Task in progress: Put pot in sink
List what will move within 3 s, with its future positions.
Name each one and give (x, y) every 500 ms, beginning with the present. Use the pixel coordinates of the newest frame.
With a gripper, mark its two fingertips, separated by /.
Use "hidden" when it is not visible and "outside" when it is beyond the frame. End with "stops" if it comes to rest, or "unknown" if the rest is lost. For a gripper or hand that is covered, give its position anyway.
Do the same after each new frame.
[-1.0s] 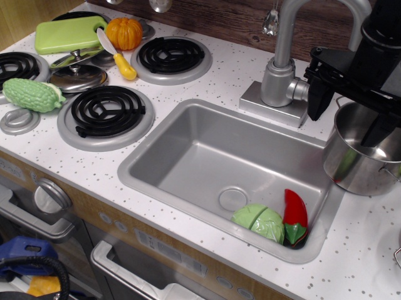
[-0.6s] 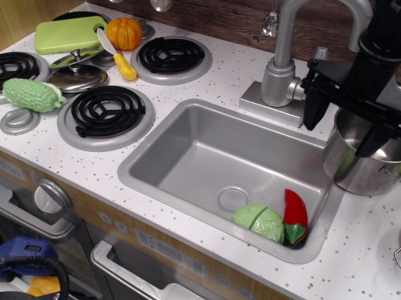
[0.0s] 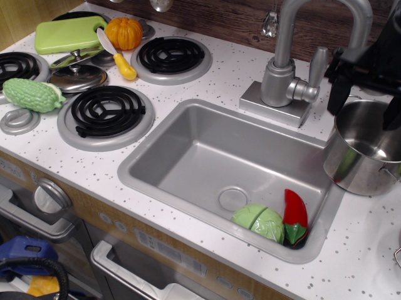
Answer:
stainless steel pot: (368, 148) (367, 149) (364, 154) (351, 149) (279, 139) (246, 153) (226, 161)
black robot gripper: (333, 114)/(388, 129) (306, 141)/(355, 149) (310, 141)/(334, 144) (316, 128)/(326, 129) (252, 107)/(261, 111) (222, 118)/(232, 124) (205, 124)/(214, 132)

